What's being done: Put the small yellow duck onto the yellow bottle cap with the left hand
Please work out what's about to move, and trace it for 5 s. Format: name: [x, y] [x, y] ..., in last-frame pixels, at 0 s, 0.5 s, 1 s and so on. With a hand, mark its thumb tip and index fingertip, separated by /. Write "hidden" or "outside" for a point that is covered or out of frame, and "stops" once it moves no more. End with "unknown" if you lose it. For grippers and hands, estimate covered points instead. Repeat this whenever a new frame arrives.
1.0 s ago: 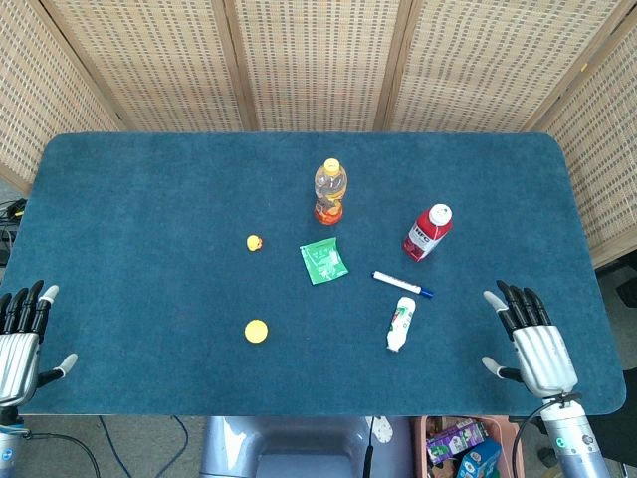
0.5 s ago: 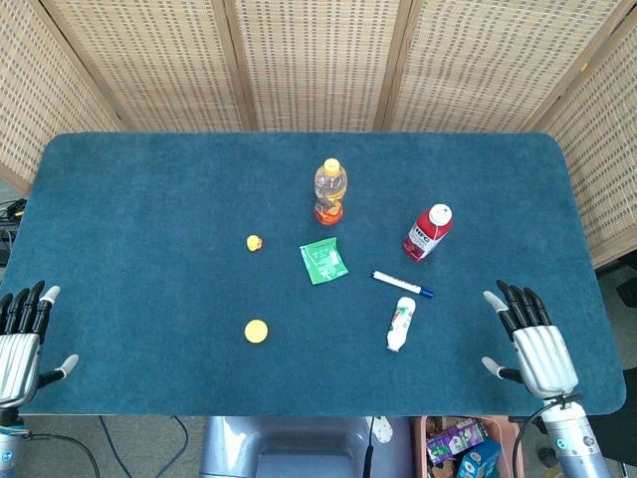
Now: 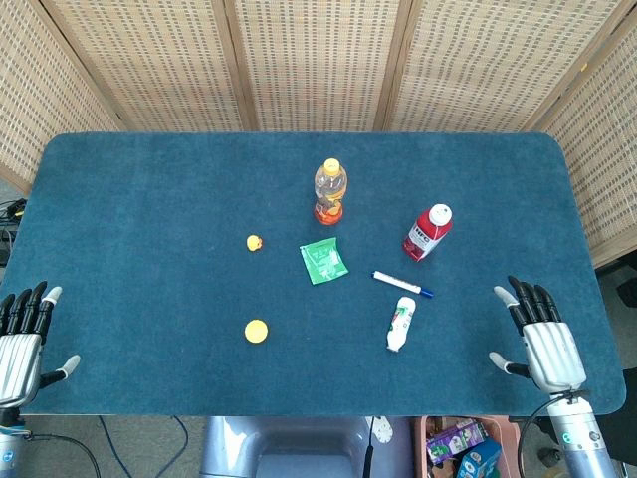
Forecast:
small yellow duck: [255, 243] [255, 243] [255, 243] [255, 243] [255, 243] [255, 243] [255, 243] [255, 243] [255, 243] [253, 241] [257, 262]
left robot hand: [79, 357]/[60, 289] [85, 353]/[68, 284] [128, 293]/[129, 234] [170, 255]/[177, 212] [208, 250]/[218, 212] [230, 252]/[241, 218] [241, 253]/[252, 220] [248, 253]/[259, 221] [252, 254]/[262, 228] [250, 251]/[259, 228] [252, 272]/[264, 249]
right robot hand: [492, 355]/[497, 289] [495, 353]/[502, 286] [505, 346]/[516, 280] [513, 340]/[527, 276] [519, 337]/[536, 273] [520, 336]/[538, 272] stops

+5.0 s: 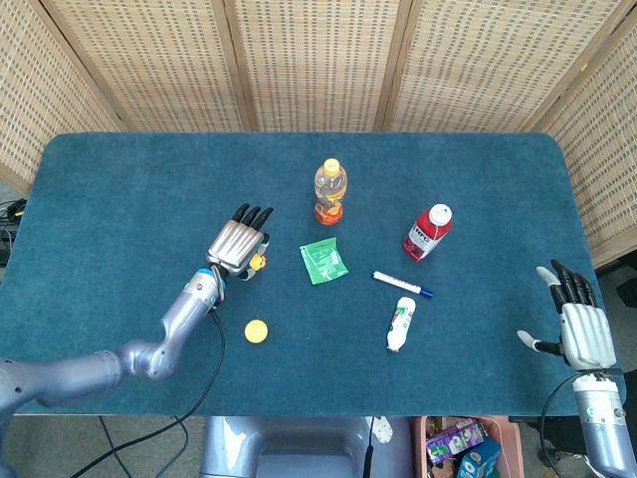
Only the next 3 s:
small yellow duck: [257, 262] [234, 305] [245, 324] [254, 329] stops
left robot hand: [252, 272]/[264, 249] [228, 315]/[243, 293] [239, 333]/[254, 312] [246, 338]/[265, 314] [248, 340]/[270, 312] [248, 335]/[274, 300] [196, 330]/[211, 276]
right robot hand: [519, 333]/[538, 268] [517, 334]/[535, 269] [519, 333]/[538, 268] [520, 333]/[540, 268] [520, 333]/[540, 268] [518, 333]/[538, 268] [510, 338]/[525, 272]

